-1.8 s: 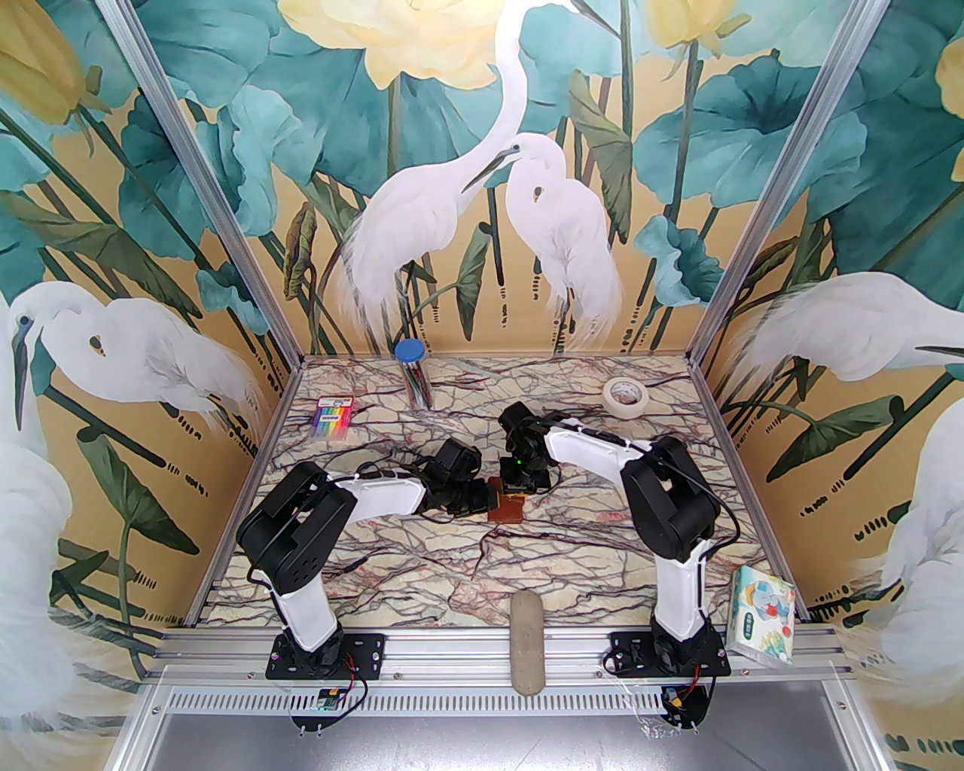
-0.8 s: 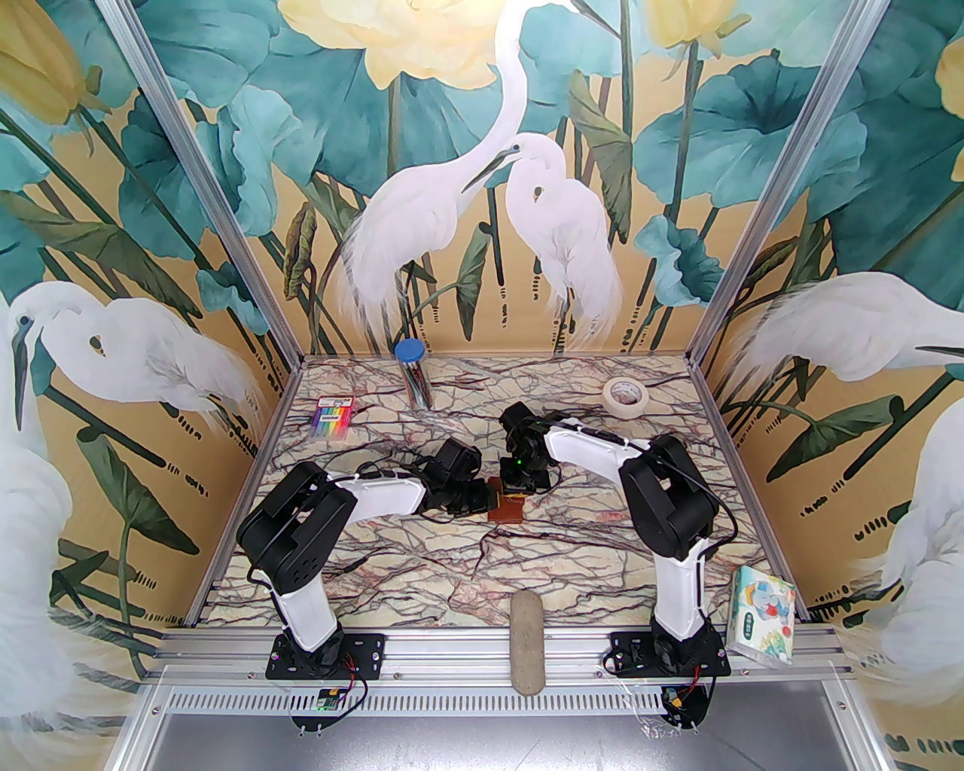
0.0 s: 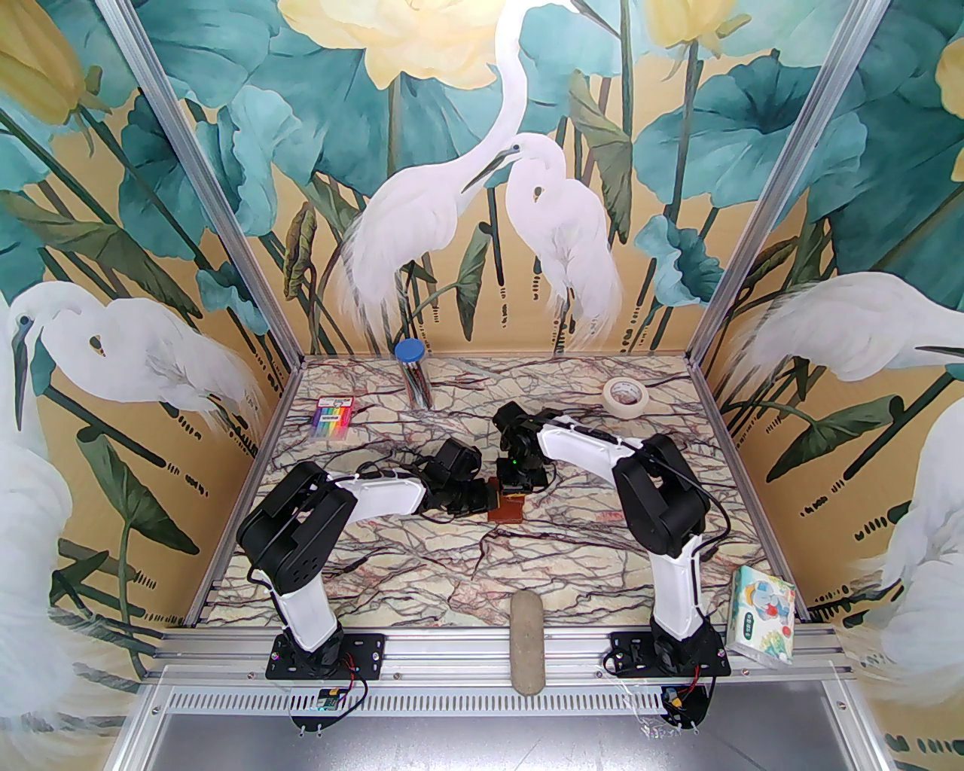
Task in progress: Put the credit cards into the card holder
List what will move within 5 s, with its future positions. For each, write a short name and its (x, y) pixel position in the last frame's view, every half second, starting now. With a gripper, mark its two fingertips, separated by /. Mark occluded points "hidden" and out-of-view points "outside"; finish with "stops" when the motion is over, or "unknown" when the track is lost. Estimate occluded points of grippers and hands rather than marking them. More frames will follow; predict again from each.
left gripper: (496, 504)/(496, 494) (496, 504)/(496, 494) (496, 504)/(496, 494) (496, 504)/(496, 494) (496, 504)/(496, 494) (496, 504)/(496, 494) (496, 497)/(495, 485) (460, 480)/(456, 467) (378, 464)/(367, 455) (384, 452)/(375, 443) (386, 448)/(375, 439)
right gripper: (503, 492)/(511, 491) (500, 492)/(508, 491) (500, 494)/(508, 492) (500, 495)/(508, 493) (500, 497)/(508, 494) (507, 495)/(514, 491) (528, 478)/(532, 468) (569, 463)/(574, 447) (631, 473)/(640, 459) (631, 461)/(640, 449) (621, 456)/(629, 444)

